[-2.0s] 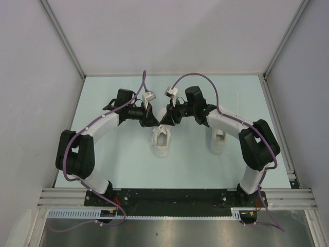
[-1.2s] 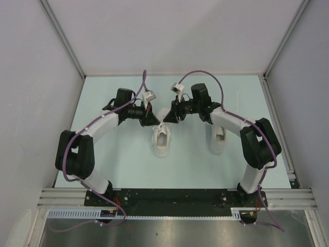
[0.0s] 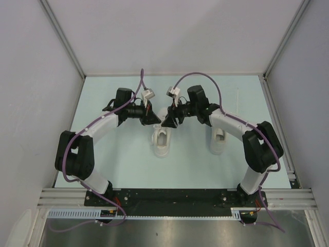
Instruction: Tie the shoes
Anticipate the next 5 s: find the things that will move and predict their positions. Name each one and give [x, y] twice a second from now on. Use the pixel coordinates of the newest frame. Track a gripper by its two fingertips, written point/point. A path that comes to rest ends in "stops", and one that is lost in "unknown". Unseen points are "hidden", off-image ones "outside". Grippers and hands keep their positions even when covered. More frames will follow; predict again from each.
robot's left gripper: [161, 122]/[161, 122] [161, 122]/[161, 122] [161, 122]/[161, 122] [162, 121]/[162, 121] [162, 121]/[162, 121] [162, 121]/[162, 121] [162, 122]/[162, 122] [161, 123]/[161, 123] [157, 125]/[157, 125] [151, 123]/[151, 123] [147, 121]/[147, 121]
robot's right gripper: [162, 125]/[165, 118] [155, 134]/[161, 122] [161, 124]/[166, 112] [158, 129]/[160, 117] [156, 130]/[158, 120] [155, 129]/[156, 120] [155, 125]/[155, 124] [164, 120]/[164, 120] [172, 123]/[172, 123] [176, 126]/[176, 126] [180, 126]/[180, 126]

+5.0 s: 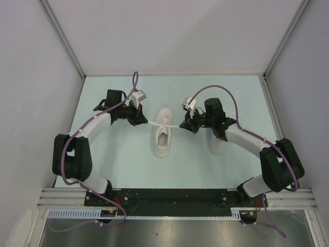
robot's left gripper: [147, 121]/[147, 121] [147, 121]/[147, 121] [151, 121]/[151, 121] [152, 117]/[152, 117] [152, 116]/[152, 116] [153, 116]/[153, 116] [154, 111]/[154, 111] [154, 112]/[154, 112] [157, 116]/[157, 116] [146, 119]/[150, 122] [146, 121]/[150, 125]
robot's right gripper: [180, 126]/[180, 126] [179, 131]/[179, 131] [176, 140]/[178, 134] [173, 126]/[174, 123] [169, 129]/[170, 125] [168, 130]/[169, 129] [170, 130]/[170, 130] [171, 128]/[171, 128] [175, 131]/[175, 131] [176, 133]/[176, 133] [180, 132]/[180, 132]

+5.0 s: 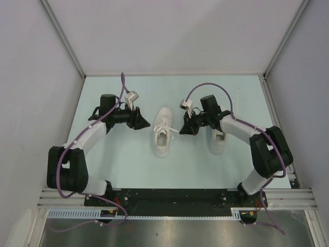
robot's left gripper: [146, 121]/[150, 124] [146, 123]/[150, 128] [154, 124]/[157, 131] [157, 123]/[159, 131] [158, 128]/[158, 129] [158, 128]/[158, 128] [158, 128]/[158, 128] [157, 127]/[157, 127] [155, 125]/[155, 125] [153, 124]/[153, 124] [153, 123]/[153, 123]
robot's right gripper: [180, 132]/[180, 132] [185, 130]/[185, 130] [184, 129]/[184, 129] [178, 131]/[182, 125] [173, 136]/[178, 128] [168, 138]/[172, 131] [167, 134]/[169, 130] [169, 131]/[169, 131] [172, 130]/[172, 130] stops

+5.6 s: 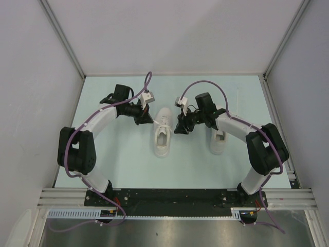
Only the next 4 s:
robot's left gripper: [153, 122]/[153, 122] [153, 122]/[153, 122] [153, 122]/[153, 122] [153, 122]/[153, 122] [151, 121]/[151, 121] [149, 121]/[149, 121] [151, 114]/[154, 120] [125, 69]/[138, 76] [113, 119]/[128, 121]
robot's right gripper: [174, 132]/[176, 128] [170, 133]/[171, 128] [171, 130]/[171, 130] [174, 130]/[174, 130] [175, 130]/[175, 130] [176, 130]/[176, 130] [174, 129]/[177, 121] [193, 87]/[204, 81] [214, 117]/[229, 116]

